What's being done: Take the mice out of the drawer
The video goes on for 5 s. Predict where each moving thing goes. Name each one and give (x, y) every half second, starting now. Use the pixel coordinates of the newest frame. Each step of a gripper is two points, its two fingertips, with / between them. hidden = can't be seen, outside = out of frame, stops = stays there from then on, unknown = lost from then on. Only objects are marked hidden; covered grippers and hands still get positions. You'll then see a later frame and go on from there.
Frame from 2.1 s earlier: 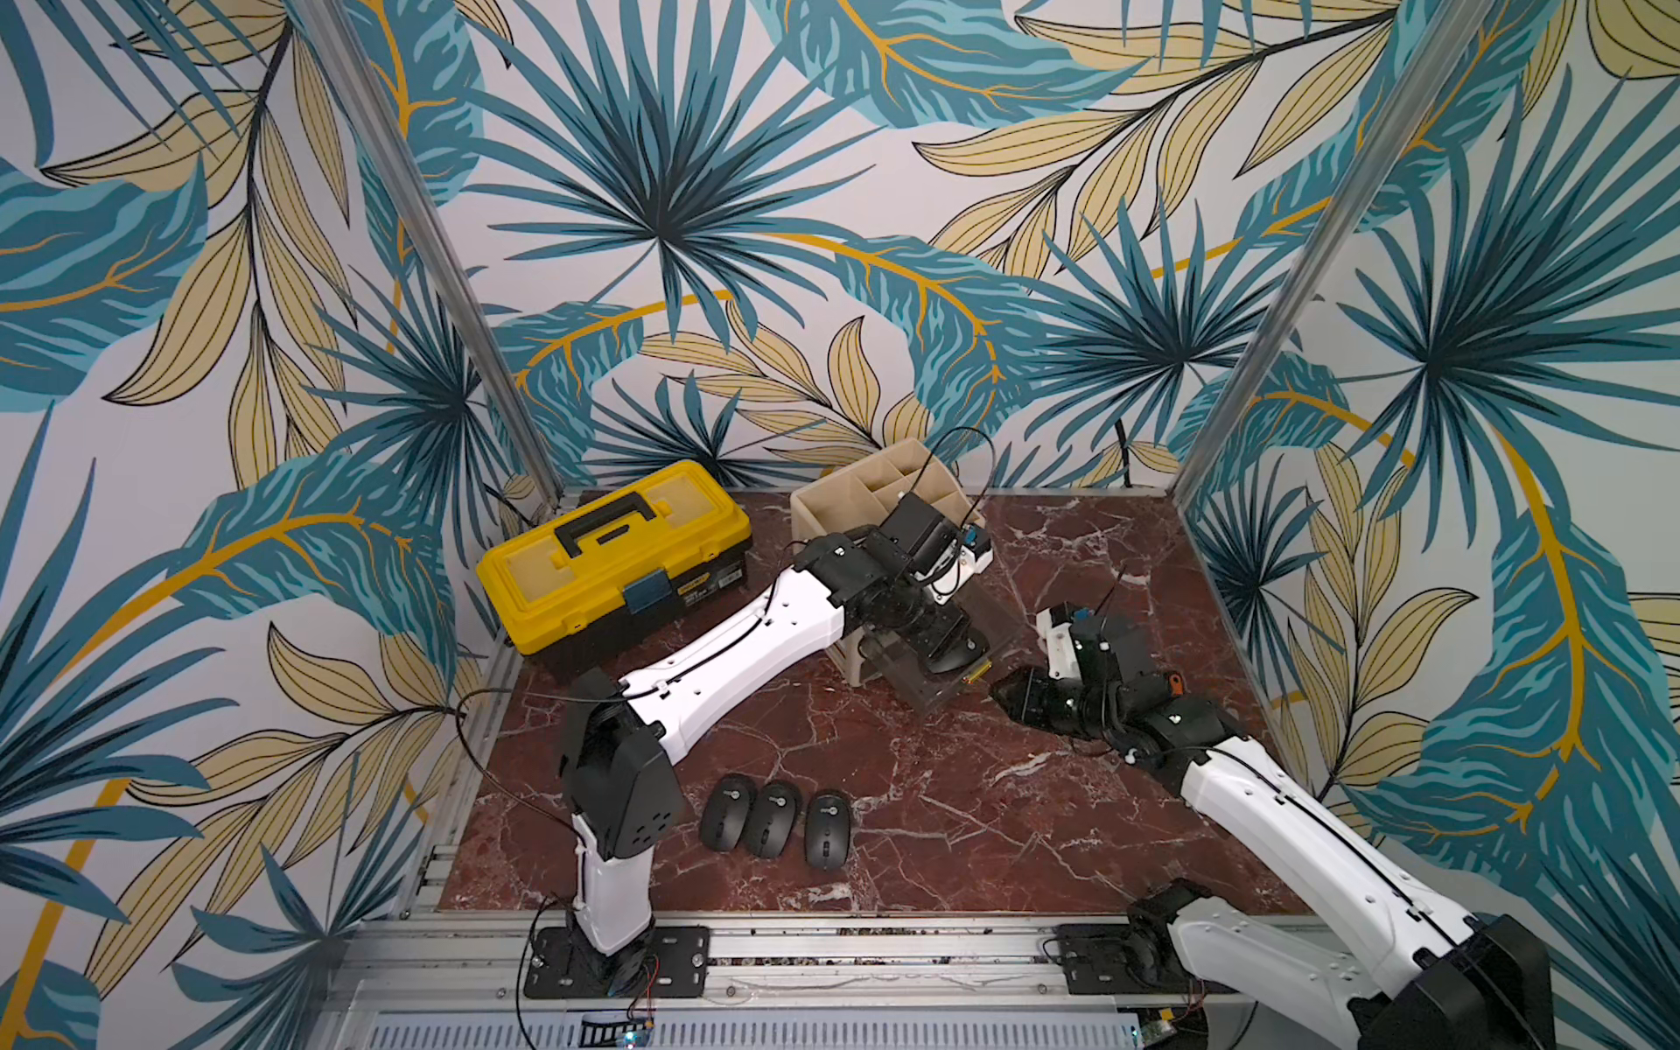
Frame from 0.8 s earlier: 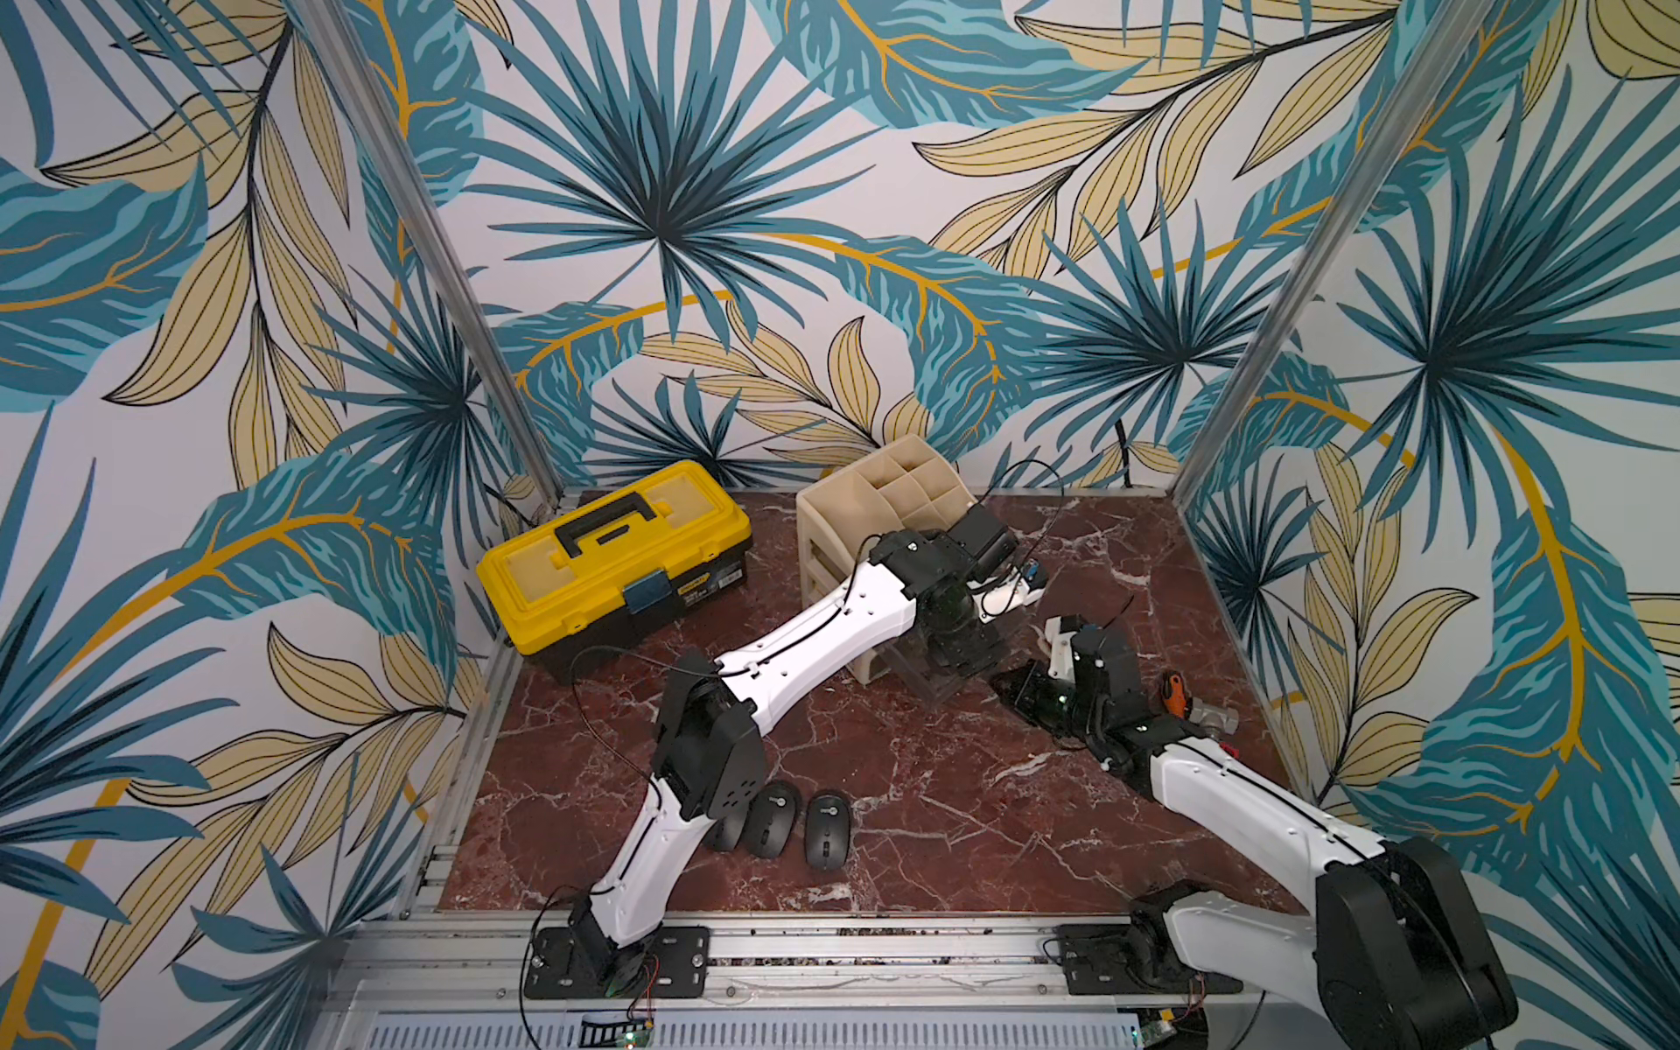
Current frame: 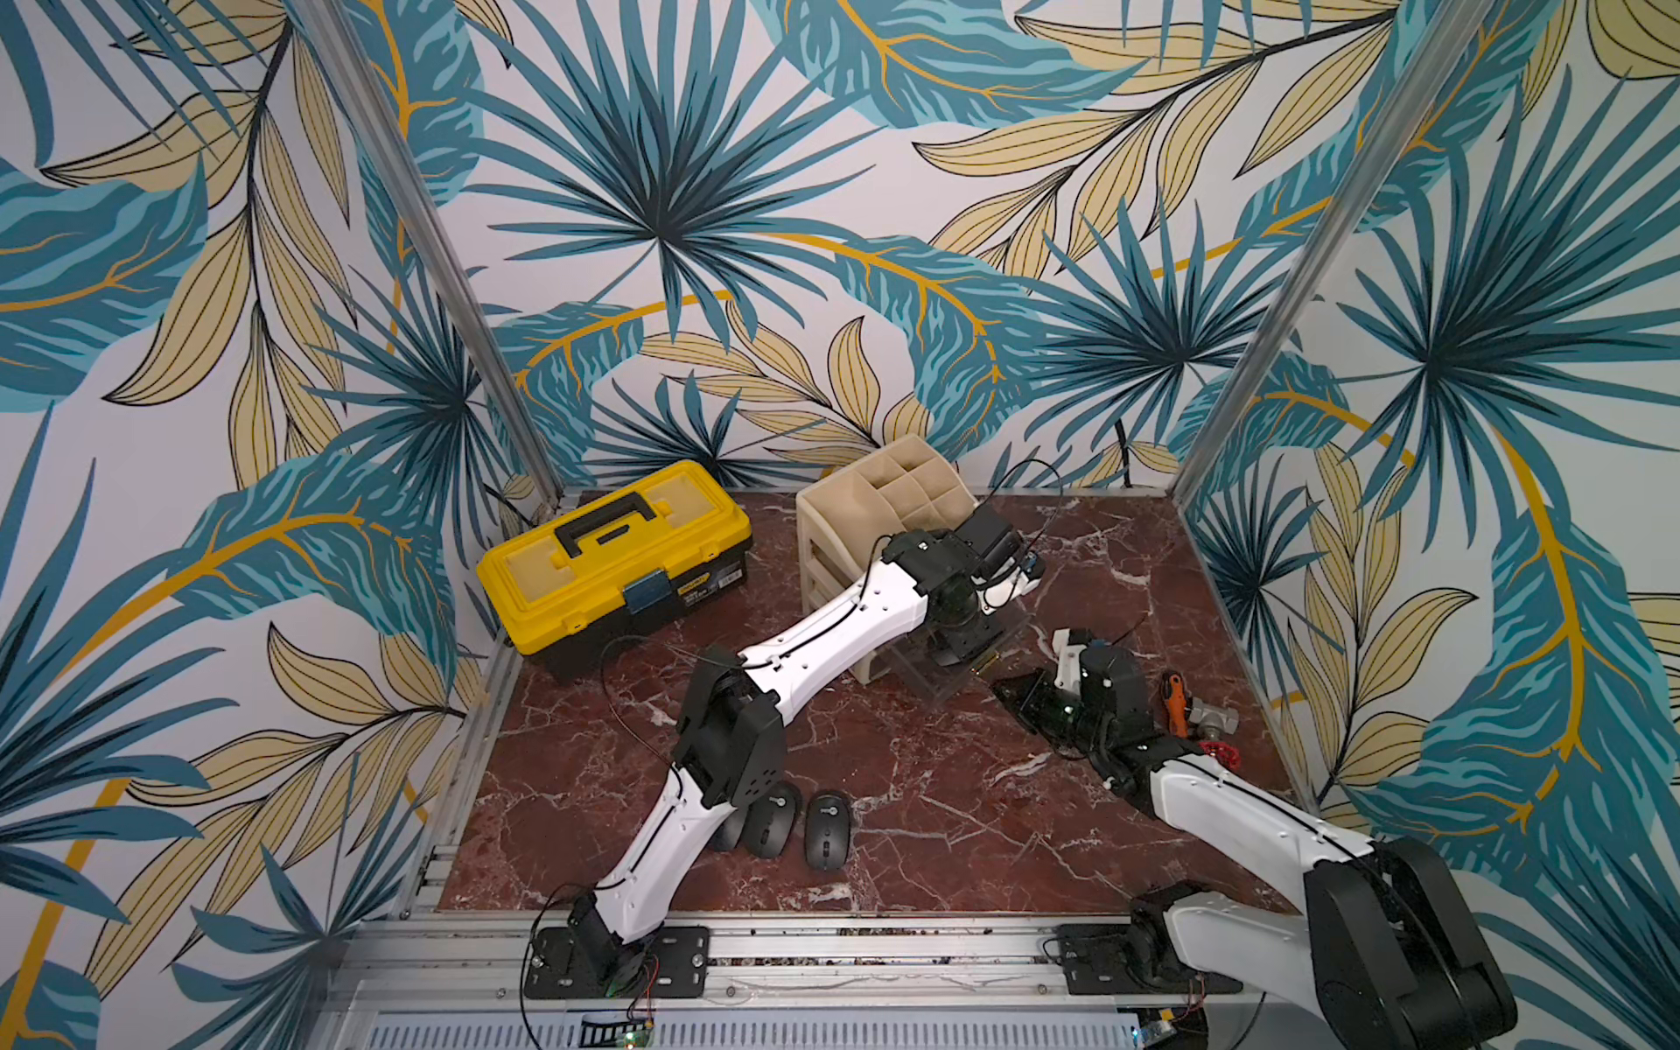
robot's left gripper: (963, 614)/(984, 644) (958, 615)/(979, 644) (959, 615)/(981, 646) (958, 616)/(983, 649) (958, 616)/(982, 649) (954, 608)/(981, 646) (957, 613)/(981, 646) (947, 600)/(972, 632) (936, 608)/(966, 645) stops
robot's right gripper: (993, 685)/(993, 685) (988, 687)/(989, 687) (980, 684)/(980, 685) (975, 681)/(976, 681) (969, 665)/(969, 666) (971, 663)/(971, 663) (971, 663)/(971, 664) (971, 659)/(971, 659) stops

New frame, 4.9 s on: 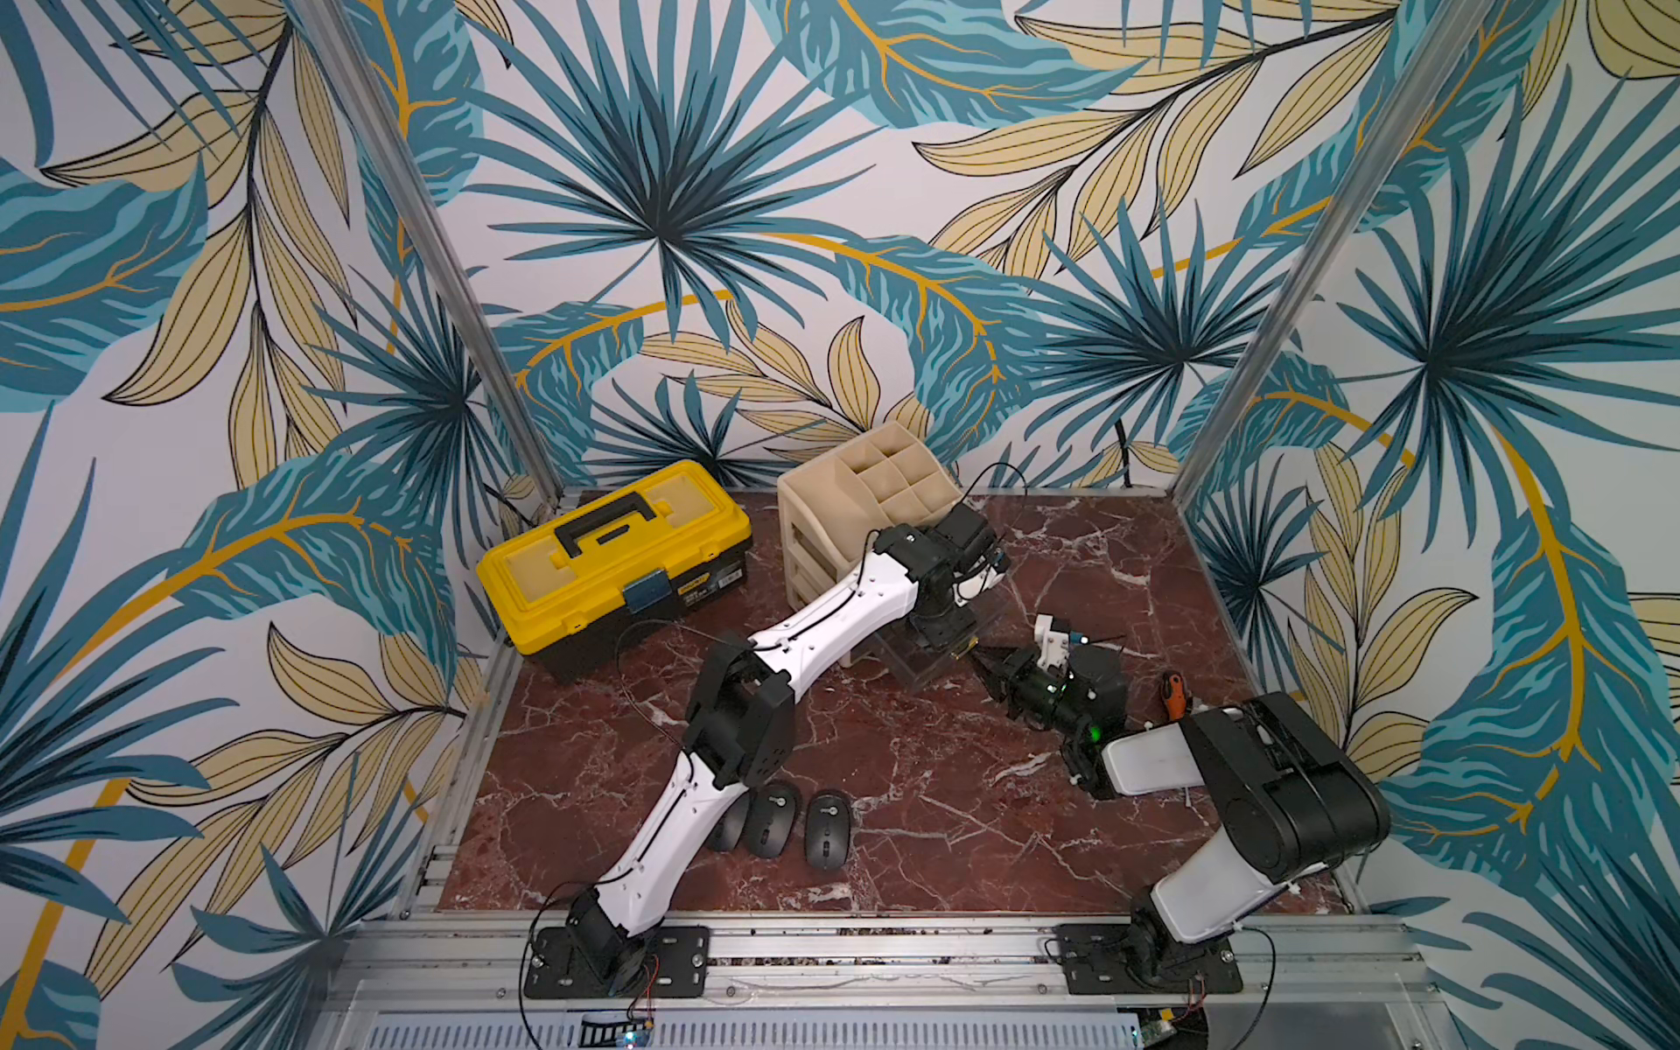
black computer mouse: (940, 630) (940, 630) (940, 630) (942, 613) (944, 594) (940, 577) hidden hidden hidden hidden hidden
robot's left gripper: (930, 608)/(954, 640) (931, 611)/(957, 644) (932, 612)/(955, 642) (941, 605)/(965, 635) (944, 585)/(970, 616) (912, 564)/(953, 588) (883, 660)/(928, 671) (887, 755)/(932, 764) (866, 808)/(910, 814) (867, 827)/(911, 830) (853, 832)/(897, 834)
robot's right gripper: (966, 648)/(966, 649) (968, 658)/(968, 658) (968, 664)/(968, 665) (967, 663)/(967, 664) (965, 664)/(966, 665) (981, 646)/(987, 652) (996, 697)/(1037, 714) (1036, 761)/(1076, 755) (1030, 770)/(1073, 769) stops

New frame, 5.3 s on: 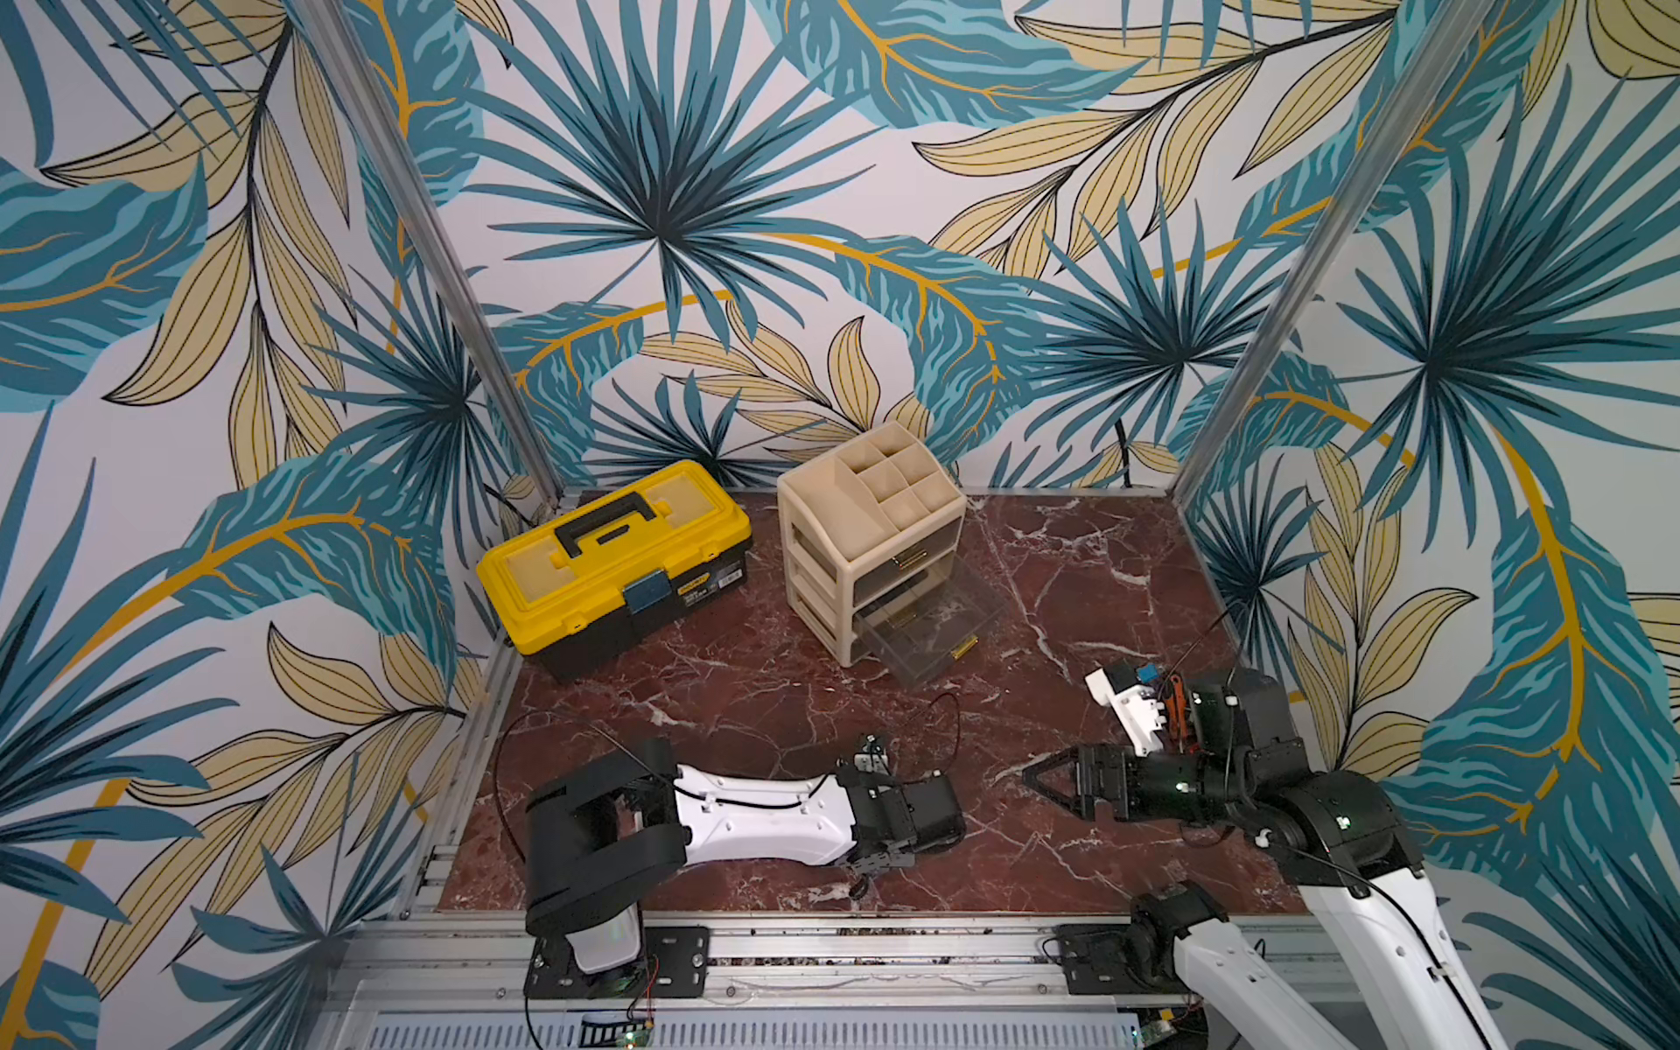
beige drawer organizer: (872, 538) (872, 538) (872, 538) (872, 538) (872, 538) (872, 538) (872, 538) (884, 544) (905, 553) (937, 577) (943, 583)
translucent drawer with gold handle: (872, 588) (872, 588) (872, 588) (872, 588) (872, 588) (872, 588) (872, 588) (883, 594) (903, 605) (932, 630) (937, 638)
robot's left gripper: (849, 831)/(894, 832) (838, 831)/(888, 833) (851, 806)/(905, 810) (848, 711)/(906, 717) (784, 563)/(851, 557) (745, 472)/(808, 467) (792, 468)/(838, 480) (816, 471)/(845, 482) (859, 482)/(877, 493) (897, 504)/(913, 518) (902, 511)/(918, 526)
robot's right gripper: (1025, 776)/(1069, 776) (1025, 776)/(1069, 777) (1024, 772)/(1068, 773) (1014, 712)/(1045, 732) (999, 671)/(1015, 686) (986, 655)/(998, 667) (978, 658)/(987, 668) (974, 657)/(980, 663) (969, 657)/(973, 662) stops

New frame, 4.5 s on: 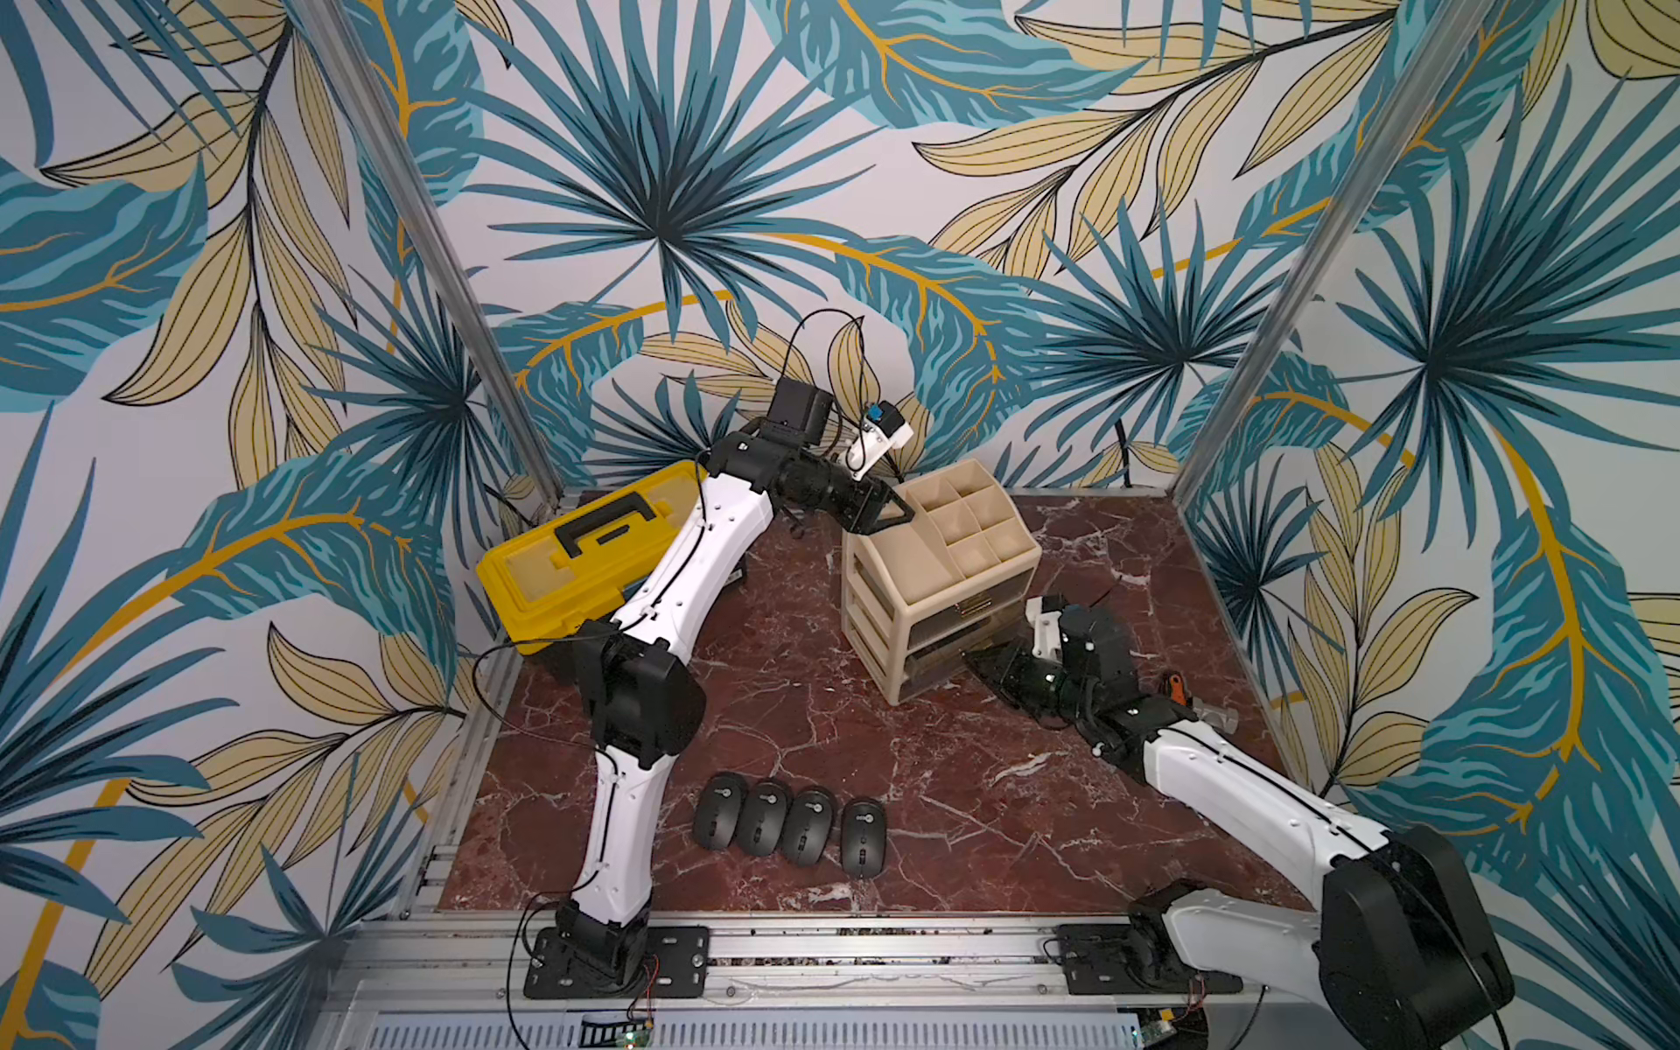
robot's right gripper: (965, 658)/(970, 663) (958, 649)/(962, 654) (968, 648)/(977, 657) (995, 700)/(1003, 711) (991, 683)/(996, 695) (985, 678)/(988, 690) (977, 684)/(980, 696) (972, 682)/(973, 692) stops

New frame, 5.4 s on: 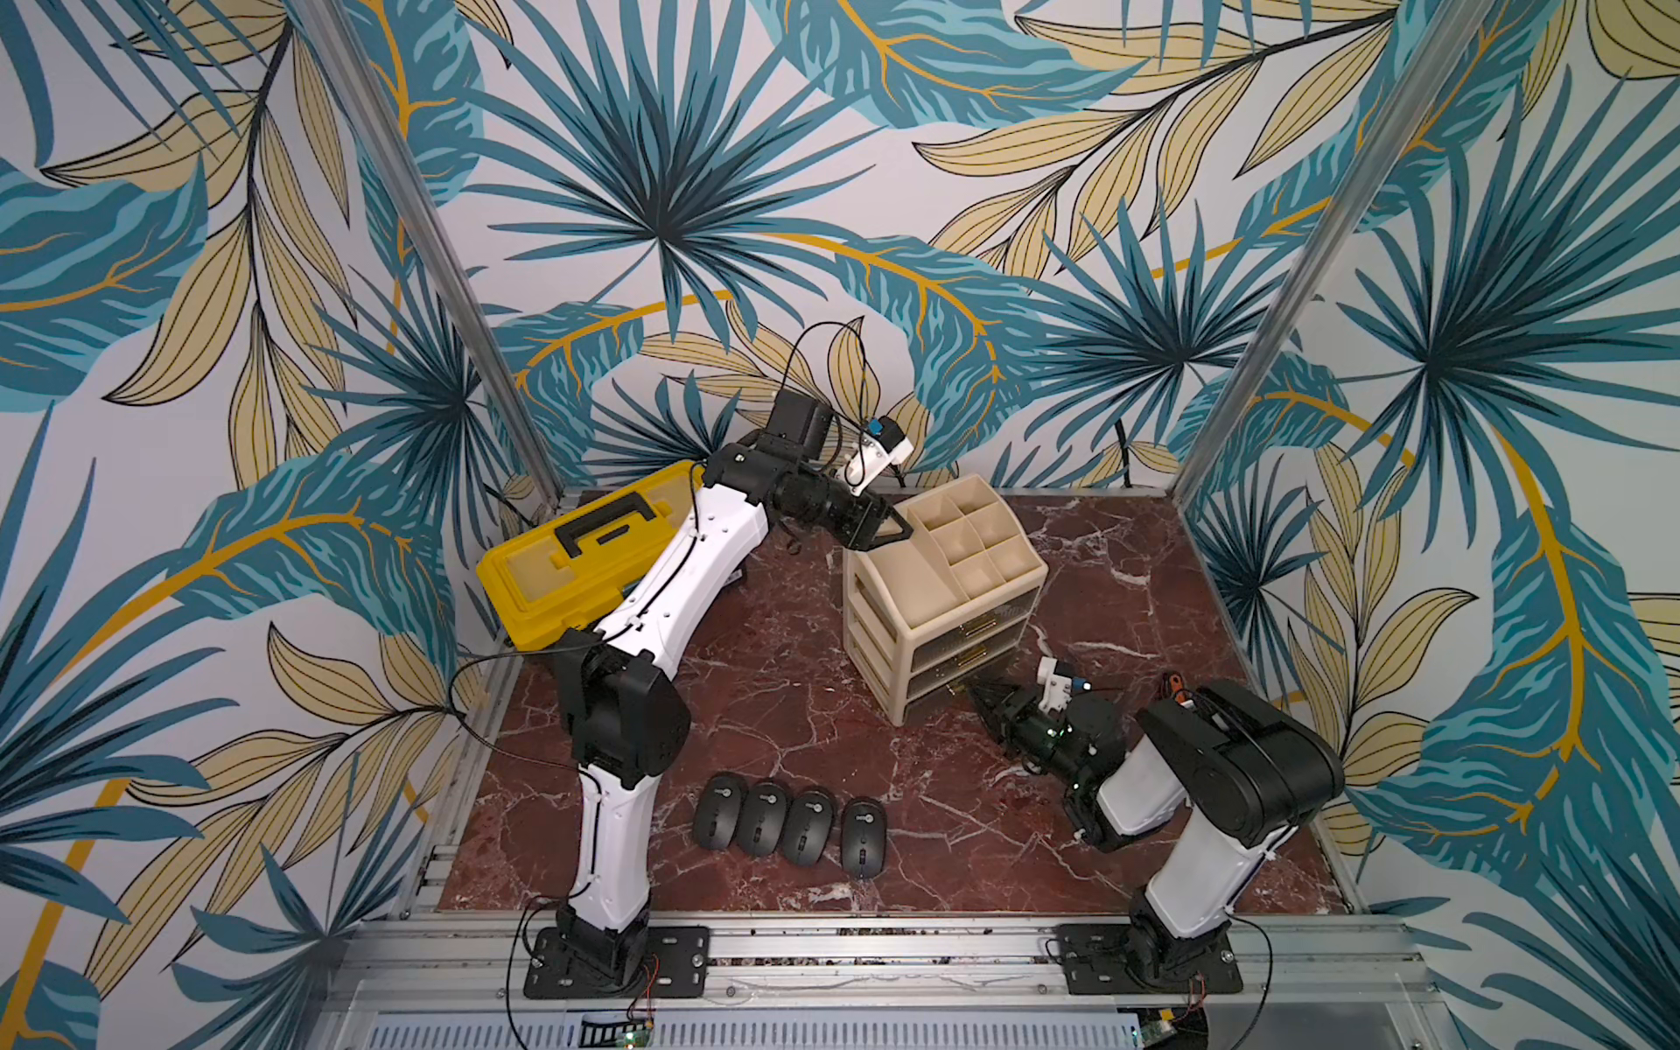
translucent drawer with gold handle: (937, 654) (945, 672) (955, 693) (974, 711) (969, 709) (955, 701) stops
black computer mouse: hidden (929, 693) (940, 709) (958, 730) (950, 724) (937, 714) (940, 711) stops
black computer mouse: hidden (966, 664) (977, 675) (995, 693) (982, 688) (971, 675) stops
robot's left gripper: (891, 519)/(907, 532) (890, 519)/(907, 532) (888, 520)/(905, 533) (887, 525)/(903, 537) (884, 521)/(899, 532) (868, 510)/(883, 520) (855, 499)/(871, 510) (855, 497)/(871, 508) (855, 496)/(872, 507) (852, 494)/(872, 508) (835, 483)/(875, 509)
robot's right gripper: (968, 682)/(969, 687) (977, 699)/(977, 704) (987, 715)/(988, 720) (1009, 736)/(1010, 741) (1001, 731)/(1002, 736) (991, 719)/(992, 724) (993, 719)/(994, 724) (997, 721)/(998, 726) (1001, 718)/(1003, 723) (1004, 716)/(1007, 723) (1006, 718)/(1018, 745)

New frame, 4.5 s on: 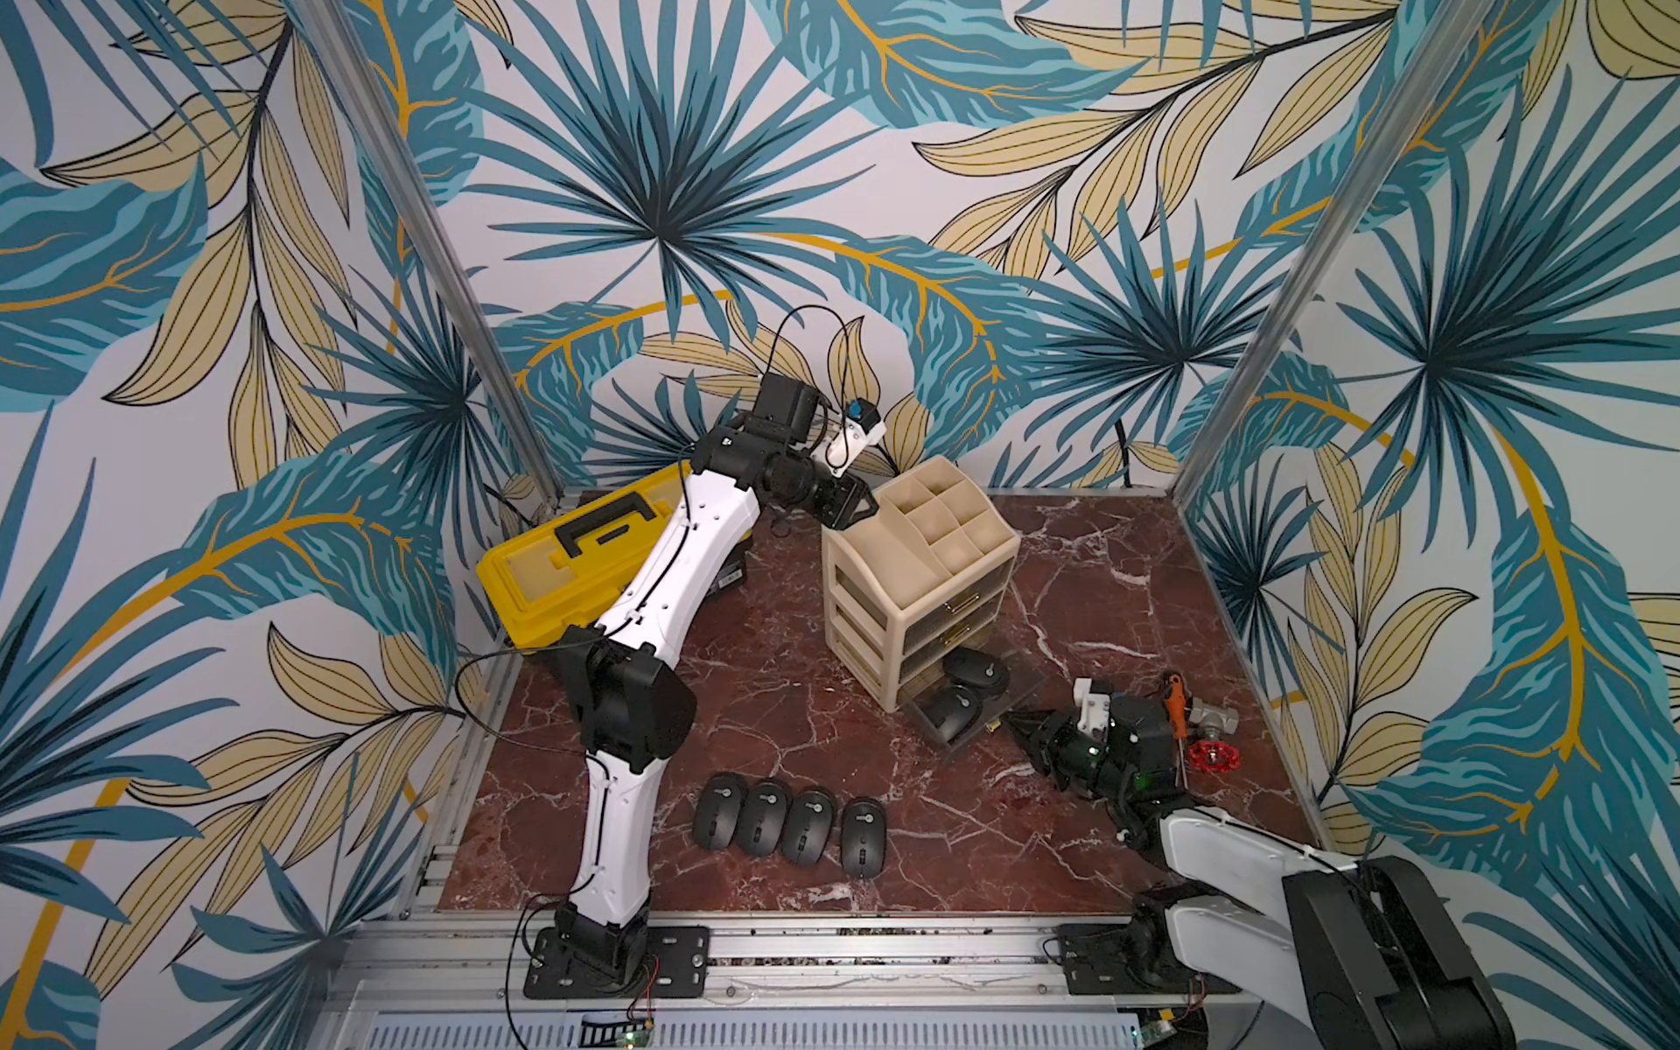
robot's left gripper: (852, 494)/(872, 508) (835, 483)/(875, 509) (827, 452)/(885, 487) (910, 519)/(970, 566) (974, 606)/(1010, 636) (969, 659)/(995, 688) (949, 681)/(973, 712) (943, 687)/(967, 717) stops
robot's right gripper: (1004, 716)/(1007, 723) (1006, 718)/(1018, 745) (1013, 697)/(1047, 736) (1034, 690)/(1084, 713) (1078, 714)/(1141, 723) (1080, 733)/(1143, 741) stops

